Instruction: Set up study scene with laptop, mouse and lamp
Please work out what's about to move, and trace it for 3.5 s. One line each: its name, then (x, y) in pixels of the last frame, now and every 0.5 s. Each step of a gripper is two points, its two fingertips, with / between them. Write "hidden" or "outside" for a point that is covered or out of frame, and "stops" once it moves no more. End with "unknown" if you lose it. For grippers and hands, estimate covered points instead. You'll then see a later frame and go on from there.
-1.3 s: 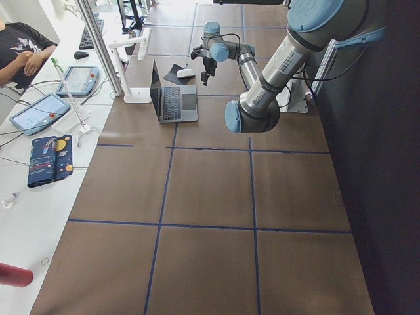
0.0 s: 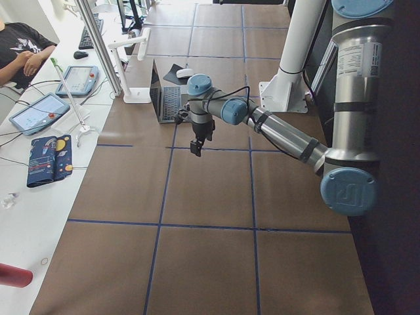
robot's left gripper: (199, 156)/(209, 141) (207, 193)/(214, 174) (212, 220)/(219, 197) (221, 229)/(225, 205) (224, 233)/(228, 209) stops

